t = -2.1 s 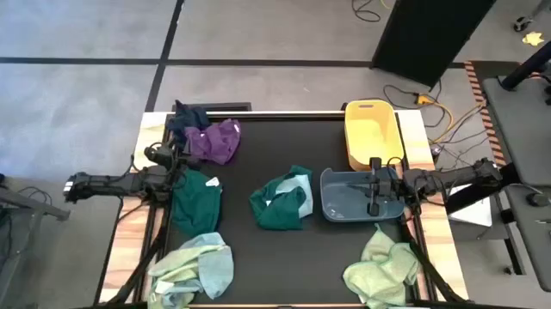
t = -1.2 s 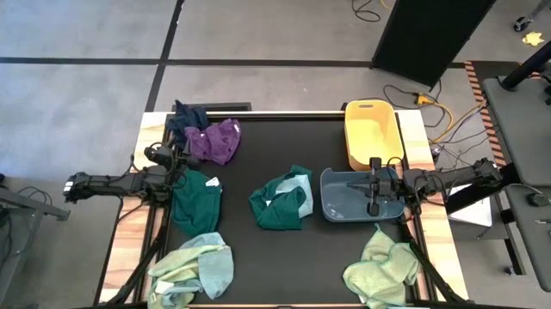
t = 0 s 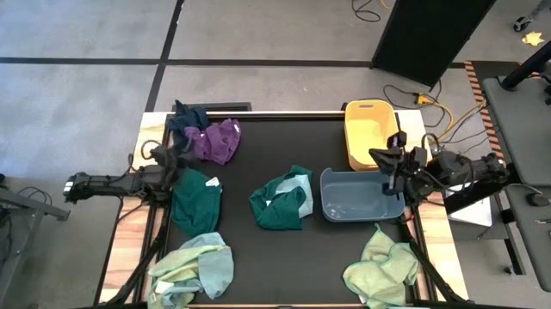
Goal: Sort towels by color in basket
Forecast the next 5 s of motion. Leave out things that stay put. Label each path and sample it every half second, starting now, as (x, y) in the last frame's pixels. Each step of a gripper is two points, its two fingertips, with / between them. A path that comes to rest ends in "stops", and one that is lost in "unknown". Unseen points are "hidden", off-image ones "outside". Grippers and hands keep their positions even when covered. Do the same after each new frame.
dark green towel with white tag: (195, 202) (195, 202) (195, 202) (195, 202) (196, 203) (234, 178) (277, 153) (290, 150) stops
left gripper: (195, 155)/(190, 142) (209, 171)/(208, 159) (213, 186)/(213, 172) (217, 202)/(219, 186) (220, 209)/(223, 197) (244, 178)/(245, 173) (281, 150)/(281, 146) (295, 145)/(296, 140) (276, 157)/(277, 147) (249, 173)/(247, 158) (236, 179)/(234, 164)
right gripper: (368, 150)/(370, 154) (340, 147)/(344, 153) (335, 154)/(338, 162) (330, 161)/(332, 171) (331, 161)/(331, 173) (340, 139)/(340, 149) (337, 133)/(337, 140) (329, 135)/(327, 145) (309, 137)/(307, 151) (287, 140)/(285, 157) (282, 135)/(283, 152)

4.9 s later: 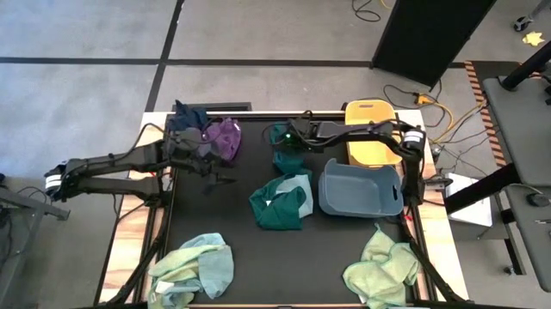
dark green towel with white tag: (287, 149) (287, 149) (287, 149) (287, 149) (287, 150) (287, 151) (287, 152) (303, 135) (362, 126) (372, 132) (370, 137)
left gripper: (237, 180)/(235, 166) (232, 173)/(231, 157) (233, 171)/(231, 155) (234, 169)/(232, 153) (235, 168)/(232, 152) (235, 167)/(232, 151) (232, 163)/(232, 146) (235, 154)/(237, 136) (241, 151)/(241, 133) (233, 168)/(231, 151) (228, 173)/(223, 158)
right gripper: (282, 136)/(283, 152) (281, 135)/(282, 151) (280, 136)/(282, 152) (280, 137)/(282, 153) (279, 139)/(282, 153) (279, 141)/(282, 153) (280, 145)/(282, 152) (295, 125)/(297, 129) (355, 120)/(357, 124) (360, 125)/(363, 128) (355, 130)/(362, 134)

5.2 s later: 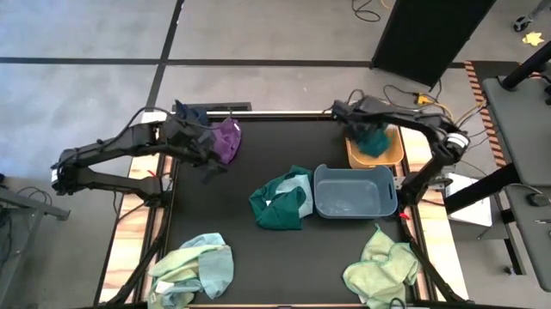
dark green towel: (280, 200) (280, 200) (280, 200) (280, 200) (280, 200) (280, 202) (280, 197) (283, 186) (285, 175) (283, 173) (280, 173)
light blue towel: (291, 196) (291, 196) (291, 196) (291, 196) (291, 196) (289, 198) (281, 203) (270, 210) (260, 217) stops
left gripper: (227, 171)/(221, 157) (228, 175)/(222, 161) (232, 187)/(227, 171) (240, 210)/(239, 193) (258, 217)/(258, 202) (267, 211)/(266, 203) (266, 199)/(266, 195) (266, 184)/(266, 180) (266, 169)/(265, 164) (273, 163)/(272, 159) (282, 160)/(281, 155)
right gripper: (354, 131)/(363, 136) (351, 135)/(364, 137) (333, 146)/(342, 153) (311, 165)/(310, 183) (311, 175)/(307, 193) (313, 177)/(308, 195) (312, 176)/(308, 196) (310, 173)/(307, 199) (309, 171)/(305, 201) (303, 165)/(301, 187) (297, 158)/(296, 168)

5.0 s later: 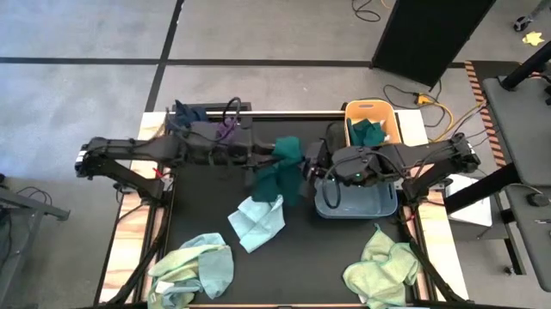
dark green towel: (280, 173) (326, 124) (368, 128) (368, 132) (372, 141) stops
purple towel: (214, 142) (214, 142) (214, 142) (214, 142) (214, 142) (214, 142) (214, 142) (214, 142) (216, 143) (239, 148) (267, 152)
left gripper: (282, 160)/(281, 155) (230, 165)/(231, 149) (225, 173)/(223, 159) (223, 164)/(224, 151) (228, 165)/(226, 153) (219, 162)/(220, 148) (215, 150)/(218, 134) (212, 144)/(219, 133) (221, 145)/(226, 140) (239, 147)/(242, 143) (255, 144)/(256, 140)
right gripper: (297, 158)/(296, 168) (339, 116)/(339, 121) (362, 107)/(363, 112) (360, 113)/(363, 116) (362, 136)/(366, 137) (364, 131)/(377, 138) (364, 126)/(379, 139) (344, 131)/(350, 144) (322, 139)/(325, 153) (309, 143)/(311, 163) (298, 143)/(294, 169)

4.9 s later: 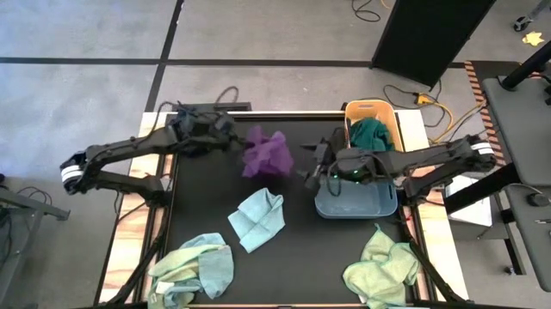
purple towel: (267, 154) (270, 145) (268, 143) (265, 145) (263, 147) (277, 152) (300, 161) (323, 170) (352, 182) (345, 190) (361, 139)
left gripper: (254, 146)/(255, 142) (259, 137)/(259, 133) (263, 142)/(264, 138) (261, 151)/(264, 143) (237, 146)/(230, 133) (228, 159)/(221, 146) (227, 178)/(223, 162) (226, 196)/(225, 179) (231, 207)/(232, 190) (227, 213)/(225, 196) (220, 206)/(216, 190)
right gripper: (300, 146)/(297, 172) (290, 132)/(284, 157) (290, 134)/(284, 155) (289, 138)/(283, 157) (270, 136)/(271, 155) (275, 144)/(276, 160) (296, 153)/(297, 164) (316, 161)/(317, 167) (338, 178)/(340, 183) (331, 185)/(334, 190) (350, 138)/(352, 143)

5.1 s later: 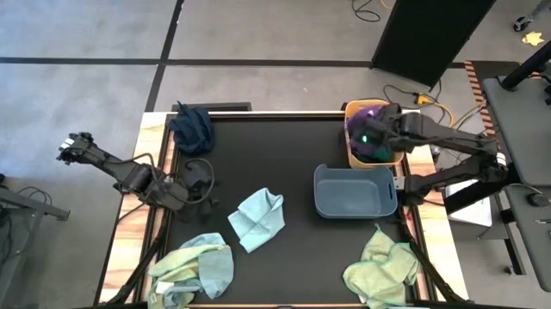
dark green towel: (372, 140) (373, 138) (372, 125) stops
purple towel: (365, 125) (365, 138) (367, 136) stops
yellow basket: (374, 134) (374, 131) (375, 122) stops
left gripper: (219, 203)/(214, 188) (223, 189)/(221, 172) (217, 181)/(216, 165) (218, 178)/(220, 163) (232, 168)/(229, 153) (236, 155)/(229, 142) (232, 149)/(224, 137) (229, 150)/(221, 138) (225, 150)/(221, 138) (220, 148)/(224, 137) (217, 147)/(226, 136)
right gripper: (356, 126)/(357, 130) (358, 129)/(361, 133) (361, 123)/(365, 130) (364, 117)/(372, 132) (365, 110)/(378, 129) stops

